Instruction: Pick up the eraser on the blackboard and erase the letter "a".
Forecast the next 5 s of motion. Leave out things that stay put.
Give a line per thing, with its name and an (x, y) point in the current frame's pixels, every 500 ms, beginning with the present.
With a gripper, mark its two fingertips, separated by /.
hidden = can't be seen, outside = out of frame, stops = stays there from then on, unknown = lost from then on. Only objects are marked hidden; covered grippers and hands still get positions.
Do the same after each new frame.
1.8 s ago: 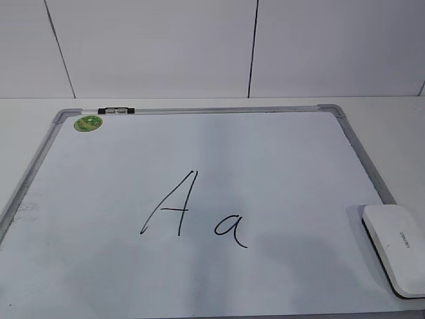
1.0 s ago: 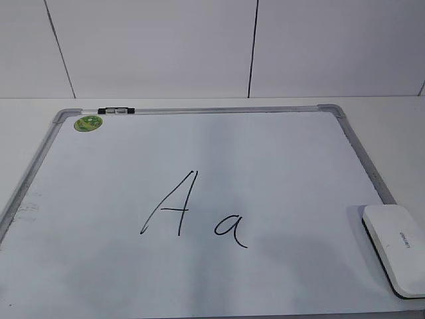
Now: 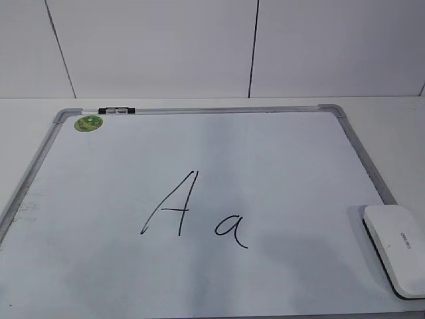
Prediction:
robot's right gripper: outside outside outside outside (413, 248)/outside (396, 255)/outside (387, 258)/outside (379, 252)/outside (380, 247)/outside (376, 252)/outside (374, 249)/(424, 245)

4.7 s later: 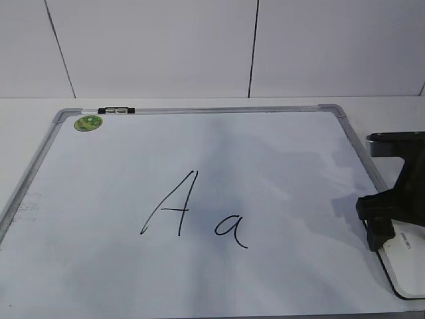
white eraser: (402, 251) (402, 251) (402, 251) (402, 251) (402, 251) (402, 251) (382, 241) (359, 230) (342, 225) (340, 228) (340, 228)
robot's right gripper: (374, 251)/outside (375, 249)/(424, 245) (377, 249)/(422, 245) (378, 249)/(420, 246) (379, 249)/(421, 245) (379, 248)/(422, 245) (379, 229)/(423, 226) (348, 207)/(391, 199) (307, 224)/(346, 207) stops

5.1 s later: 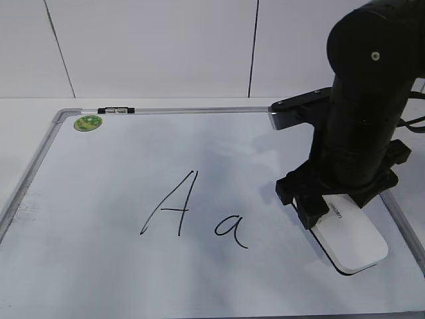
white eraser: (339, 228) (339, 229) (339, 229) (340, 229) (340, 229) (341, 228) (339, 230) (321, 235) (290, 236) (275, 239) (257, 251)
robot's left gripper: outside outside (3, 139)/(20, 138) (18, 179)/(34, 177) (21, 196)/(37, 194) (24, 198)/(38, 196) (31, 197)/(32, 197) stops
robot's right gripper: (309, 225)/(347, 208) (308, 225)/(347, 208) (308, 225)/(347, 208) (309, 225)/(348, 208) (309, 225)/(348, 208) (310, 225)/(349, 207) (310, 223)/(349, 206) (288, 239)/(323, 222) (254, 226)/(287, 210) (248, 239)/(280, 220) (227, 255)/(258, 230)

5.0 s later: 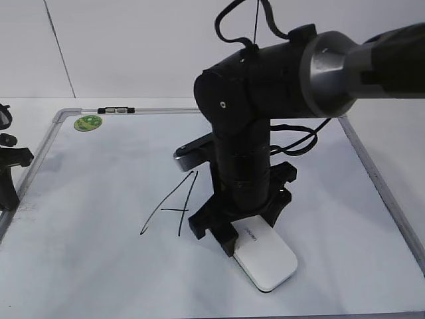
white eraser: (257, 251) (253, 252) (260, 228) (289, 194) (318, 159) (340, 153) (358, 165) (363, 170) stops
robot's right gripper: (229, 253)/(261, 230) (223, 254)/(254, 229) (234, 229)/(266, 211) (249, 213)/(281, 199) (274, 144)/(311, 132) (339, 136)/(378, 131) (347, 161)/(383, 158) (336, 166)/(370, 162) stops

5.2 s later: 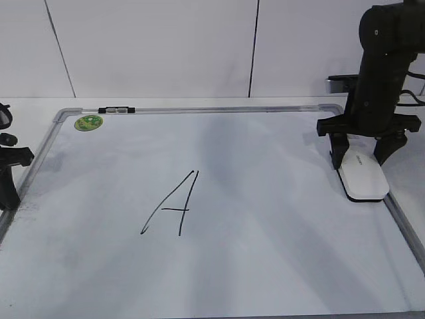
robot's left gripper: (34, 196)/(35, 196) (34, 196)/(35, 196) (28, 190)/(42, 188) (8, 126)/(30, 123) outside outside stops
robot's right gripper: (338, 167)/(372, 165) (336, 169)/(377, 166) (332, 152)/(372, 150) (332, 122)/(373, 122) (369, 40)/(412, 44) outside outside stops

